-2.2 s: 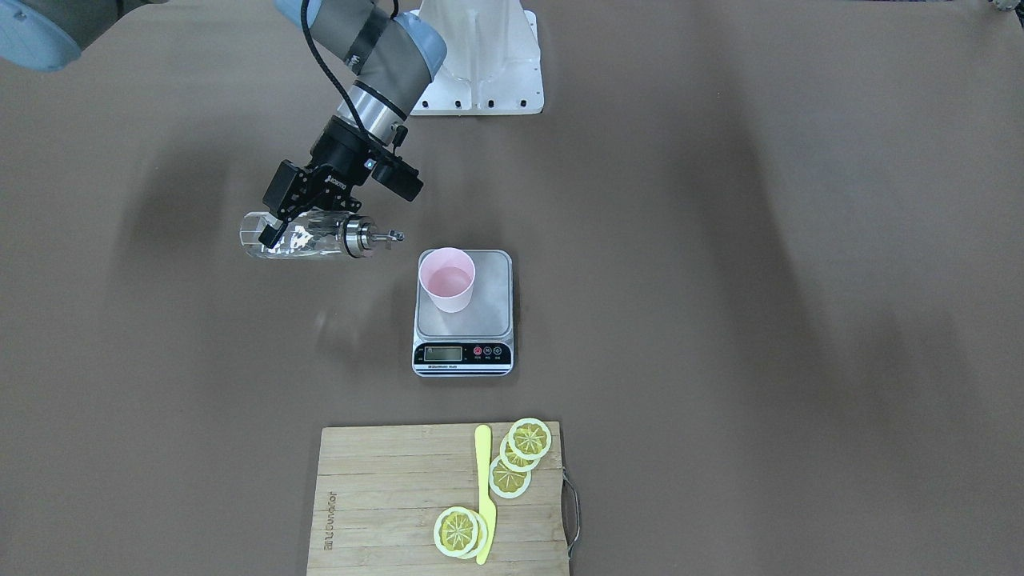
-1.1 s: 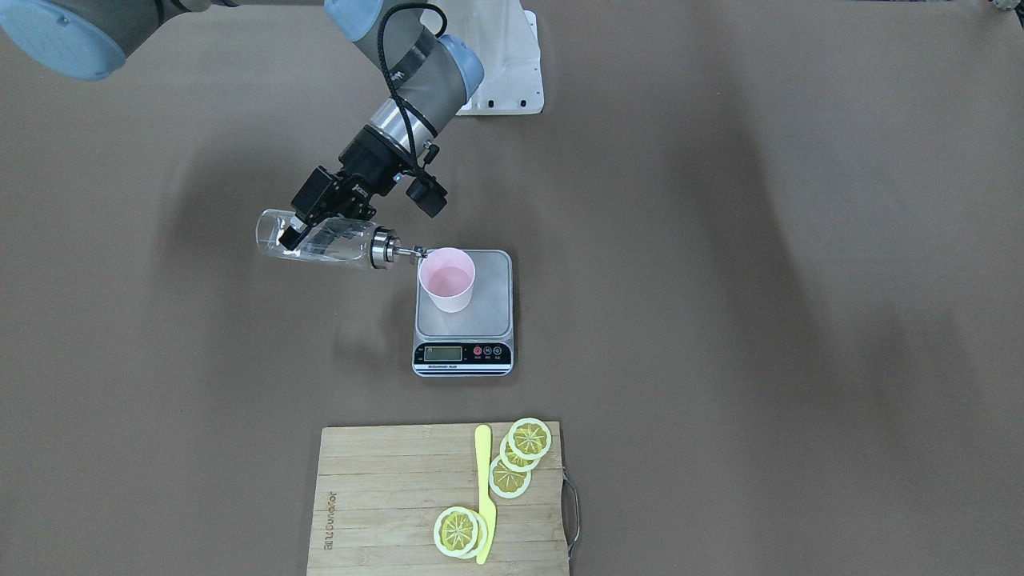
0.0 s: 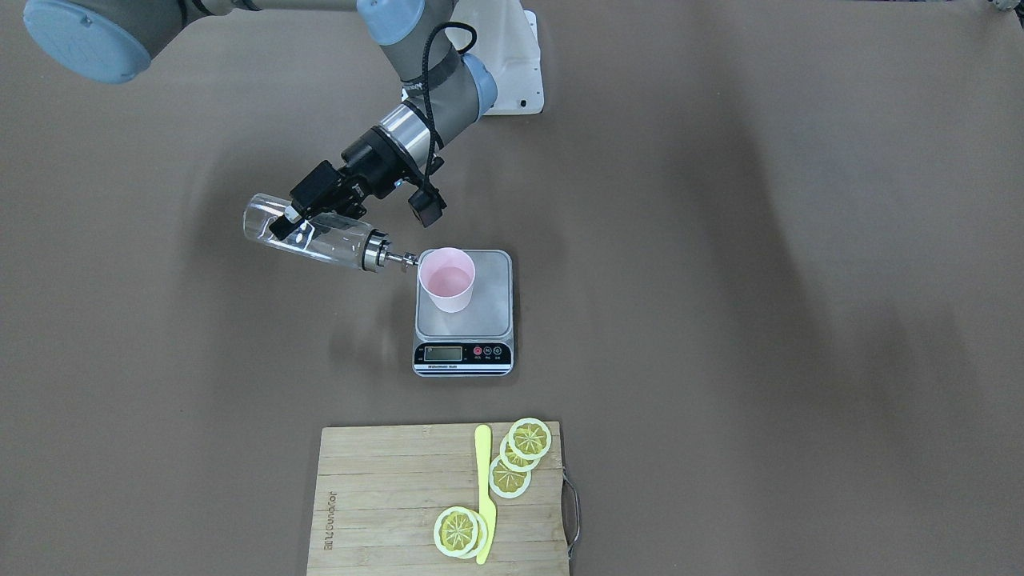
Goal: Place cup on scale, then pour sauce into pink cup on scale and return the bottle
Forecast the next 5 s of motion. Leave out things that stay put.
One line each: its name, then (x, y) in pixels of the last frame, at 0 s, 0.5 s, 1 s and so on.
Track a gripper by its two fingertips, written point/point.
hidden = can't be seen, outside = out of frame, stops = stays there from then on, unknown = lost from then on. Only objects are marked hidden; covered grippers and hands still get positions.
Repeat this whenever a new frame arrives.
clear glass bottle with metal spout: (315, 234) (325, 235) (334, 237) (341, 237) (342, 232) (342, 228) (341, 218) (339, 208) stops
black two-finger gripper: (275, 234)/(286, 242) (285, 234)/(295, 242) (294, 234)/(304, 242) (302, 232)/(311, 240) (304, 225)/(313, 234) (306, 219)/(316, 228) (306, 207)/(315, 221) (304, 196)/(314, 216) (304, 193)/(314, 214) stops

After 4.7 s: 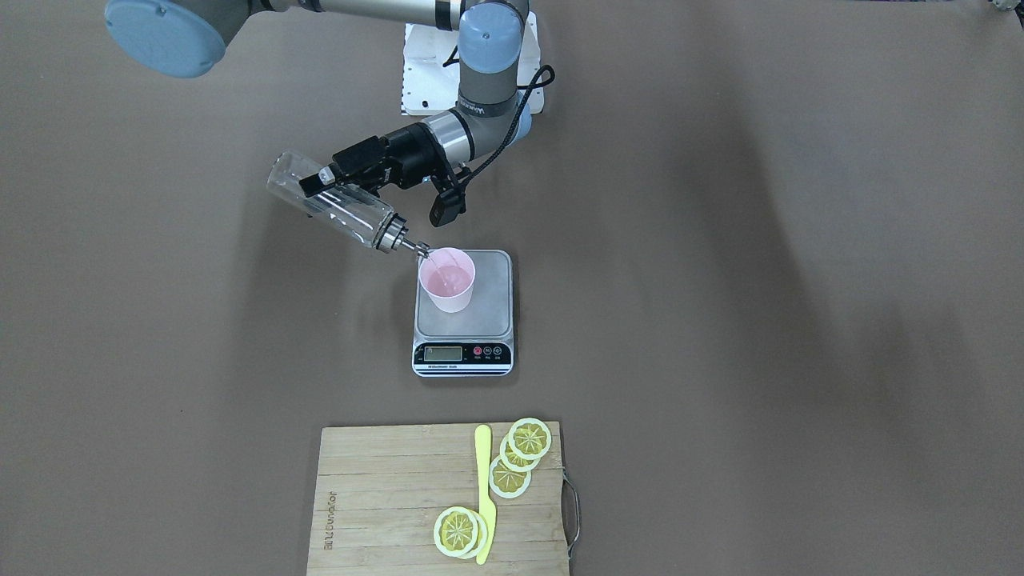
clear glass bottle with metal spout: (338, 203) (338, 199) (338, 195) (338, 192) (338, 192) (340, 188) (342, 182) (328, 182) (312, 173) (295, 164) (273, 164)
black two-finger gripper: (304, 189)/(314, 211) (304, 183)/(313, 208) (304, 178)/(312, 204) (304, 174)/(312, 202) (304, 174)/(312, 202) (304, 171)/(314, 200) (303, 167)/(316, 197) (284, 173)/(309, 203) (264, 171)/(301, 196) (244, 169)/(293, 188) (222, 178)/(282, 190)

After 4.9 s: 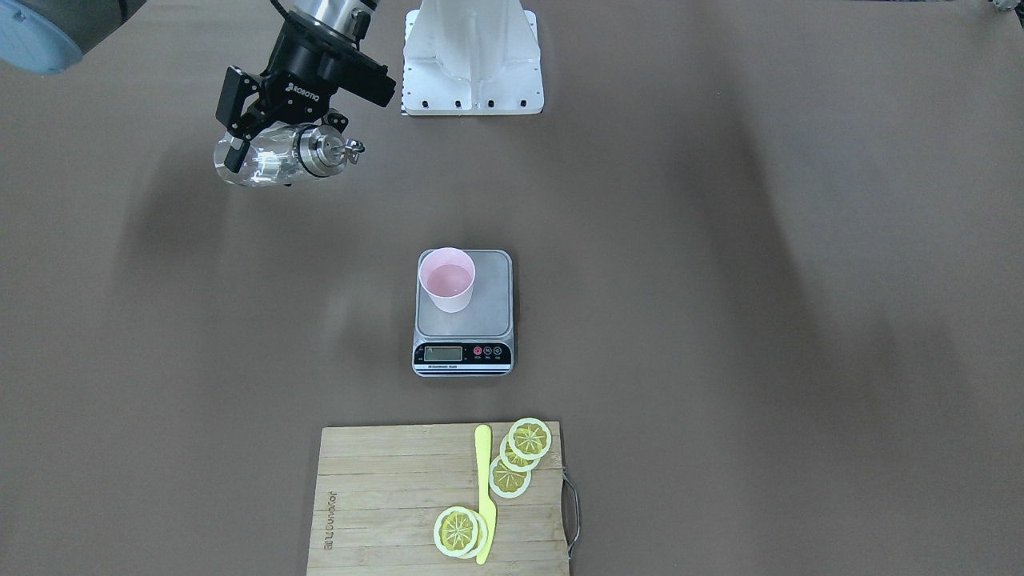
clear glass bottle with metal spout: (283, 157) (248, 181) (212, 206) (173, 233) (132, 262) (91, 287) (58, 303) (40, 302) (28, 302) (23, 305) (20, 308)
black two-finger gripper: (230, 168)/(288, 182) (202, 202)/(266, 208) (174, 236)/(245, 234) (145, 269)/(216, 260) (114, 298)/(182, 285) (80, 322)/(145, 308) (51, 336)/(113, 322) (29, 330)/(91, 318) (15, 328)/(76, 317) (9, 332)/(70, 322) (6, 335)/(66, 326)

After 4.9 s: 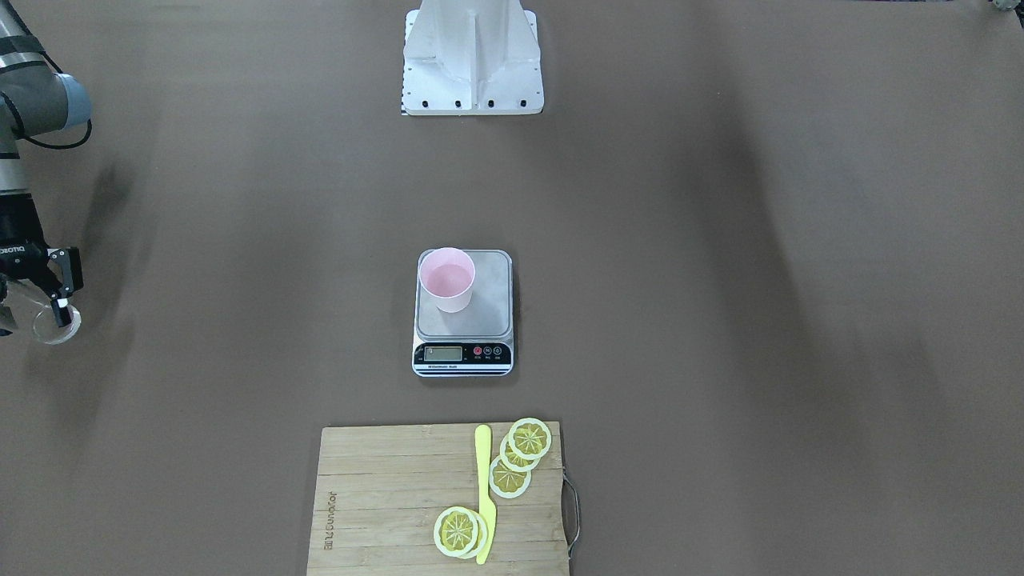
clear glass bottle with metal spout: (19, 307) (21, 309) (23, 311) (27, 312) (33, 313) stops
black two-finger gripper: (5, 334)/(66, 325) (7, 337)/(68, 327) (10, 340)/(70, 330) (14, 341)/(73, 332) (19, 341)/(78, 333) (18, 339)/(84, 331) (13, 337)/(89, 328) (8, 332)/(88, 322) (1, 324)/(81, 314) (0, 308)/(71, 298) (0, 290)/(60, 281)

